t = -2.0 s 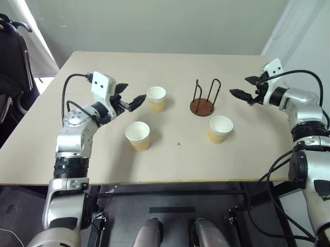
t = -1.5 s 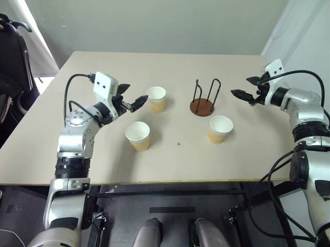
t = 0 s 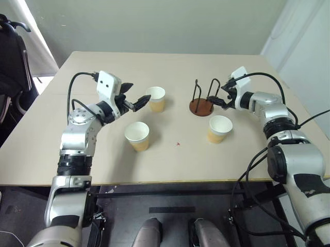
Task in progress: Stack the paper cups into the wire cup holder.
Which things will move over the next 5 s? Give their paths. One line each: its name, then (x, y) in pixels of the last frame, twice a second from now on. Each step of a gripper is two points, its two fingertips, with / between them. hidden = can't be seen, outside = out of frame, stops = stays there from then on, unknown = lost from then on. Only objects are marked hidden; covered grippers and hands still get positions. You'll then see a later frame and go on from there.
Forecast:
wire cup holder with wooden base: (204, 99) (199, 100) (193, 102) (188, 107) (183, 120) (182, 129) (184, 133) stops
left gripper: (134, 84)/(151, 95) (132, 86)/(150, 98) (131, 89)/(148, 102) (137, 94)/(150, 110) (145, 100)/(155, 120) (149, 103)/(157, 124) (148, 103)/(155, 125) (148, 103)/(156, 124) (149, 103)/(156, 124) (150, 103)/(157, 124) (152, 104)/(157, 126)
right gripper: (221, 87)/(206, 98) (213, 90)/(204, 97) (205, 92)/(202, 95) (200, 97)/(198, 100) (196, 109)/(194, 112) (194, 119)/(192, 122) (196, 123)/(195, 126) (202, 119)/(199, 127) (210, 110)/(204, 127) (217, 114)/(214, 137) (217, 123)/(217, 143)

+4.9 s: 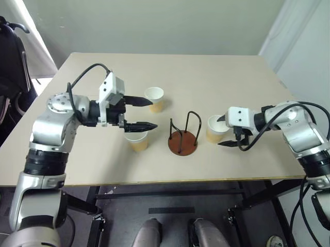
yellow and white paper cup: (218, 129) (218, 129) (218, 115) (202, 100) (192, 106) (188, 117) (186, 127) (185, 131) stops
left gripper: (153, 103)/(158, 126) (149, 104)/(153, 127) (146, 103)/(150, 126) (147, 102)/(150, 125) (147, 101)/(151, 124) (141, 91)/(147, 114) (132, 77)/(143, 100) (127, 71)/(139, 92) (137, 85)/(147, 104) (145, 95)/(151, 111) (148, 100)/(152, 111)
right gripper: (217, 121)/(218, 144) (218, 132)/(217, 137) (221, 118)/(218, 122) (206, 104)/(203, 110) (196, 110)/(194, 117) (190, 98)/(188, 111) (185, 80)/(182, 101) (183, 69)/(179, 93) (185, 66)/(179, 91) (187, 66)/(182, 92) (191, 68)/(186, 94)

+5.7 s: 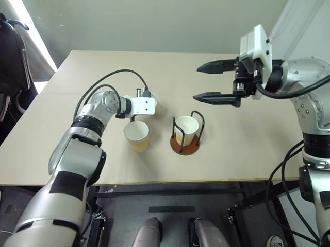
yellow and white paper cup: (150, 102) (156, 85) (185, 70) (187, 81) (182, 96) (180, 105) (180, 112) (179, 111) (182, 116) (184, 126) (183, 127)
left gripper: (153, 107)/(153, 110) (157, 92)/(158, 95) (184, 78)/(186, 81) (181, 88)/(184, 92) (177, 102)/(179, 106) (175, 111)/(177, 115) (175, 116)/(176, 121) (175, 116)/(175, 121) (178, 112)/(174, 123) (174, 108)/(164, 129) (161, 106)/(151, 130)
right gripper: (196, 70)/(192, 97) (210, 77)/(207, 102) (213, 91)/(212, 116) (209, 90)/(206, 116) (216, 85)/(212, 112) (224, 78)/(220, 107) (229, 79)/(225, 106) (229, 81)/(226, 108) (230, 81)/(226, 108) (229, 83)/(225, 110) (224, 87)/(222, 114)

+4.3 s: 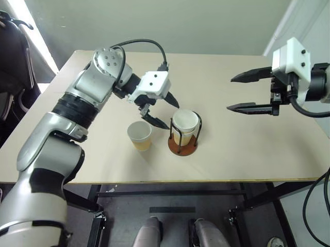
yellow and white paper cup: (139, 136) (139, 136) (139, 136) (138, 136) (138, 136) (139, 136) (143, 136) (143, 118) (160, 97) (172, 84) (178, 87)
left gripper: (179, 108)/(170, 129) (167, 107)/(156, 130) (154, 106)/(142, 131) (145, 116)/(134, 141) (142, 130)/(130, 153) (145, 137)/(136, 156) (147, 140)/(144, 147) (145, 121)/(145, 126) (164, 100)/(165, 105) (175, 86)/(177, 91) (180, 88)/(182, 93)
right gripper: (230, 81)/(226, 108) (226, 85)/(223, 112) (221, 90)/(220, 116) (220, 94)/(219, 120) (219, 97)/(219, 122) (220, 96)/(220, 120) (223, 93)/(223, 117) (223, 89)/(223, 113) (226, 90)/(225, 113) (227, 93)/(226, 116) (227, 98)/(226, 121)

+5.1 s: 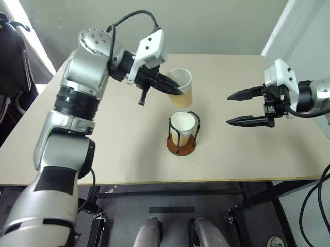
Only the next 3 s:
yellow and white paper cup: (179, 89) (183, 95) (186, 102) (184, 109) (184, 116) (184, 123) (183, 124)
left gripper: (180, 90)/(183, 94) (184, 95)/(187, 100) (187, 102)/(189, 107) (186, 109)/(188, 113) (186, 110)/(186, 118) (182, 98)/(183, 113) (170, 69)/(181, 90)
right gripper: (227, 99)/(226, 122) (228, 98)/(226, 121) (230, 99)/(228, 121) (230, 100)/(228, 122) (231, 100)/(228, 122) (229, 93)/(225, 114) (224, 78)/(215, 96)

